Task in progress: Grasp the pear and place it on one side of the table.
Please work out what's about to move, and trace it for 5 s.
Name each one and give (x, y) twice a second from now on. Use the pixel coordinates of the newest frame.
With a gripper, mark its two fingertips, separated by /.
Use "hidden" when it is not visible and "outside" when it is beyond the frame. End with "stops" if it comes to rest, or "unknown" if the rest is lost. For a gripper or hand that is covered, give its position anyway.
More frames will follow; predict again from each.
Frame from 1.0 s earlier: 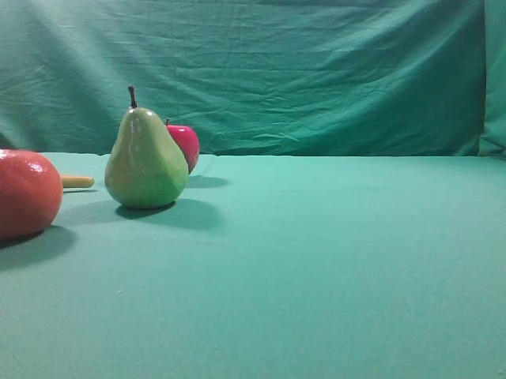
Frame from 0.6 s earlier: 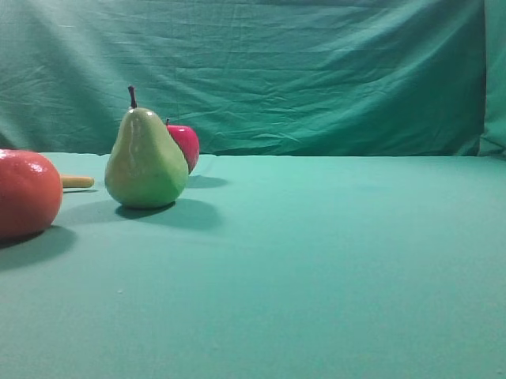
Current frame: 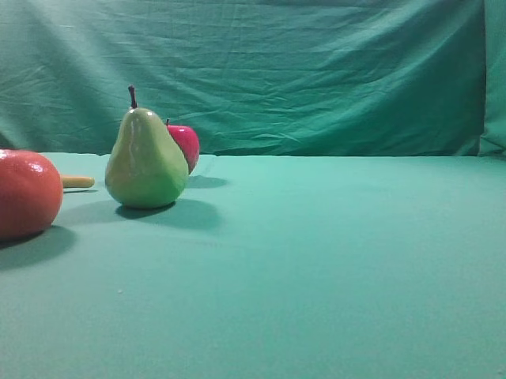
green pear: (146, 162) (146, 162) (146, 162) (146, 162) (146, 162) (171, 133) (228, 67) (327, 21) (494, 130) (500, 171) (501, 171)
black gripper: outside outside outside outside (181, 61)/(243, 64) (130, 63)/(210, 64) (189, 42)/(259, 41) (288, 26)/(344, 24) (457, 139)/(504, 136) (463, 178)/(504, 174) outside

